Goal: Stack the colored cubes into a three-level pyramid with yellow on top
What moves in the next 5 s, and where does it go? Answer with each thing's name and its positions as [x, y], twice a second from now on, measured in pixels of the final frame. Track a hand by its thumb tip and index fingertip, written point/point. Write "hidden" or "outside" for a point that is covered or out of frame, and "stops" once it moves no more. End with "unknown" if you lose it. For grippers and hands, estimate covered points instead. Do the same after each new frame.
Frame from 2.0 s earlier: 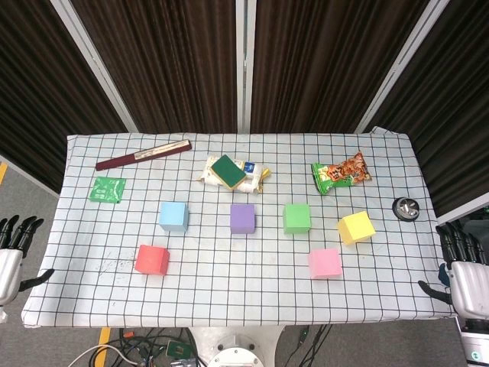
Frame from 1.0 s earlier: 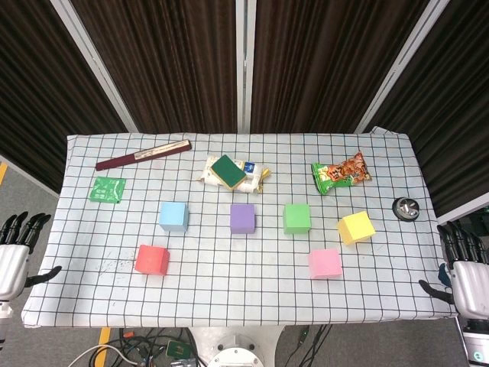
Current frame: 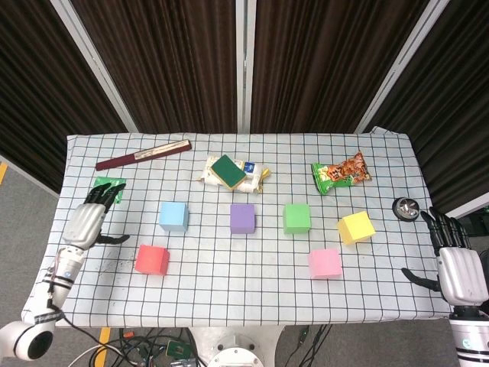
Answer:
light blue cube: [174, 216] [174, 216] [174, 216] [175, 214] [188, 215] [207, 219] [214, 219] stops
left robot hand: [129, 236]/[125, 184] [157, 234]/[157, 186] [170, 235]/[176, 189] [174, 228]/[179, 185] [189, 227]/[192, 184] [208, 232]/[211, 190] [215, 231]/[219, 189] [217, 231]/[220, 189] [219, 231]/[221, 190] [220, 232]/[223, 191] [216, 234]/[221, 191]
right robot hand: [402, 270]/[421, 212] [401, 269]/[420, 212] [407, 270]/[427, 214] [411, 270]/[431, 214] [413, 270]/[435, 215] [415, 271]/[439, 216] stops

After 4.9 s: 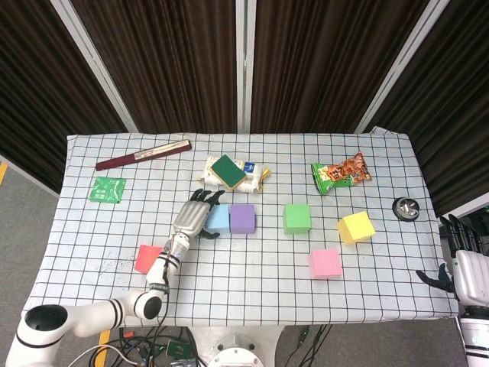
green cube: [296, 219] [296, 219] [296, 219] [296, 219] [296, 219] [296, 219] [289, 215] [276, 218] [270, 218] [265, 218] [263, 217]
left robot hand: [219, 234]/[225, 192] [202, 232]/[206, 186] [135, 235]/[129, 185] [83, 246]/[66, 194] [81, 264]/[66, 213] [77, 265]/[60, 214] [78, 268]/[61, 217] [76, 268]/[60, 217] stops
right robot hand: [416, 271]/[441, 218] [413, 269]/[436, 214] [375, 242]/[382, 188] [338, 226]/[332, 174] [311, 233]/[301, 185] [298, 232]/[287, 187] [288, 226]/[277, 180] [275, 230]/[261, 184] [269, 230]/[255, 185] [265, 230]/[250, 185] [263, 229]/[248, 184]

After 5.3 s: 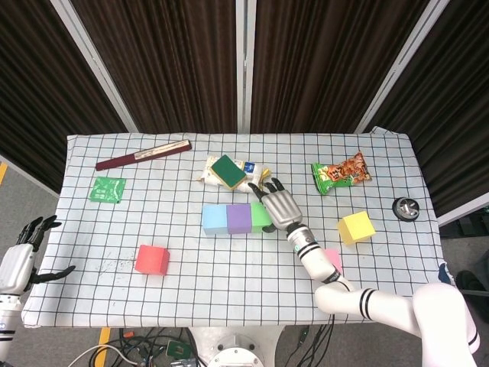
left robot hand: [74, 267]/[56, 216] [74, 267]/[56, 216] [74, 267]/[56, 217] [75, 267]/[57, 217] [75, 267]/[57, 216] [75, 267]/[57, 216] [76, 267]/[58, 216] [86, 271]/[73, 220] [119, 287]/[125, 236] [138, 283]/[150, 234] [149, 274]/[160, 227]
right robot hand: [263, 229]/[248, 184] [262, 230]/[248, 185] [262, 231]/[248, 185] [262, 230]/[248, 185] [260, 229]/[245, 184] [260, 232]/[244, 188] [267, 225]/[252, 178] [301, 217]/[292, 162] [335, 218]/[334, 159] [347, 221]/[348, 162] [355, 223]/[357, 164]

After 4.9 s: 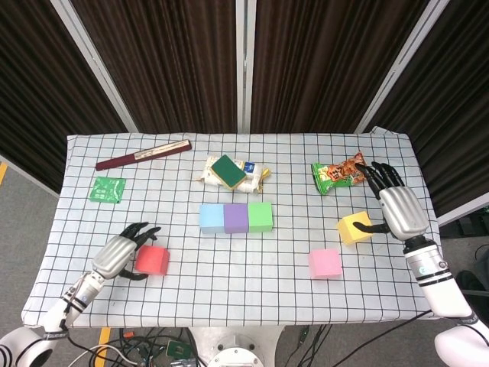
red cube: [152, 260] [156, 254] [166, 218] [200, 209] [212, 211] stops
left robot hand: [147, 275]/[160, 229] [153, 267]/[160, 220] [165, 231]/[164, 180] [200, 221]/[201, 171] [212, 223]/[215, 175] [211, 222]/[217, 176] [185, 218]/[186, 169] [126, 236]/[119, 188] [87, 263]/[73, 216] [98, 261]/[86, 214] [104, 261]/[96, 216]
right robot hand: [354, 223]/[355, 164] [359, 222]/[364, 162] [374, 214]/[388, 154] [388, 208]/[409, 148] [396, 208]/[418, 147] [396, 208]/[421, 149] [387, 208]/[410, 147] [338, 215]/[341, 153] [273, 222]/[256, 167] [235, 229]/[215, 180] [228, 227]/[211, 177]

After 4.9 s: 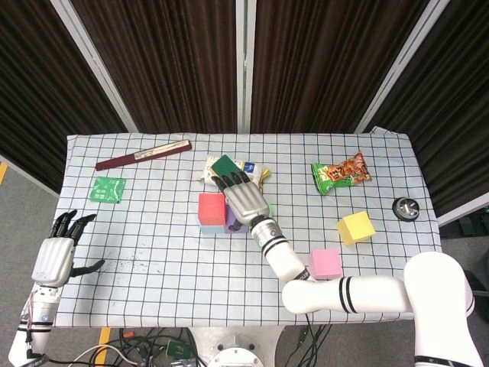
red cube: [212, 209] [212, 209] [212, 209] [212, 207] [218, 208] stops
right robot hand: [229, 228]/[212, 177] [220, 226]/[206, 176] [211, 225]/[198, 175] [209, 220]/[196, 170] [215, 220]/[200, 170] [222, 222]/[205, 173] stops

